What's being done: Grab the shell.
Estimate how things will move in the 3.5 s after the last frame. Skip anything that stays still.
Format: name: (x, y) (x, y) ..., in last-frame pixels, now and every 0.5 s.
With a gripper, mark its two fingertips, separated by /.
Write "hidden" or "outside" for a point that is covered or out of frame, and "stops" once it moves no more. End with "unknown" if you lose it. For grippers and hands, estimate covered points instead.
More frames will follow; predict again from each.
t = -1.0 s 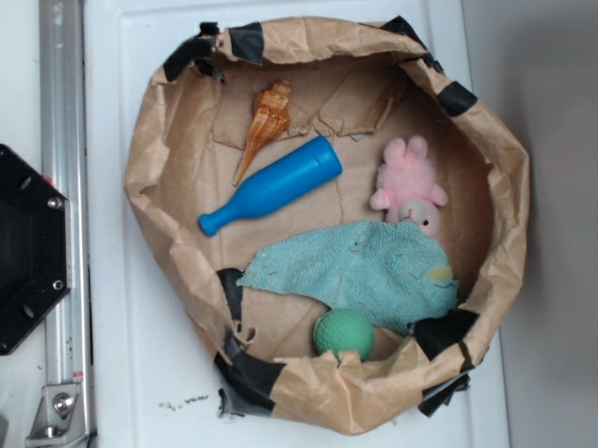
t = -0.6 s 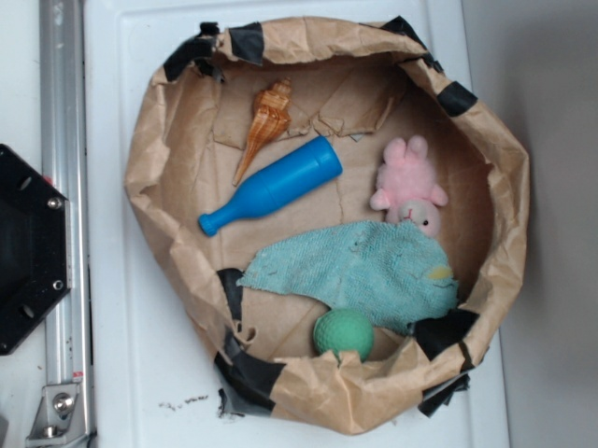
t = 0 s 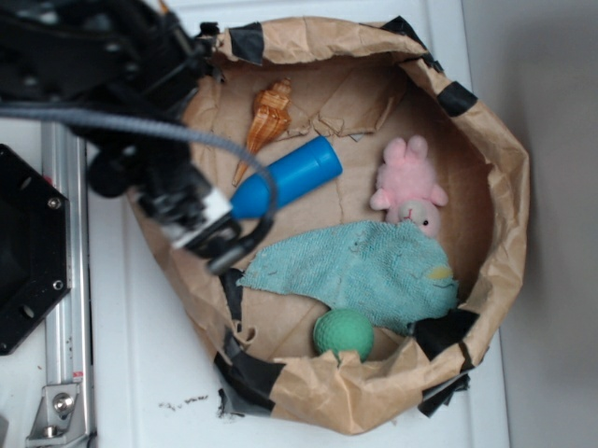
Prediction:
orange spiral shell: (266, 122) (266, 122) (266, 122) (266, 122) (266, 122) (271, 134) (269, 165) (300, 193)
blue plastic bottle: (278, 183) (278, 183) (279, 183) (279, 184) (280, 184) (281, 190) (282, 207) (282, 201)
robot gripper: (105, 161)/(187, 220) (202, 127)/(298, 166) (217, 124)/(304, 153) (232, 121)/(310, 140) (241, 119)/(314, 133) (269, 114)/(299, 137) (270, 143)/(298, 170) (314, 168)/(336, 210)

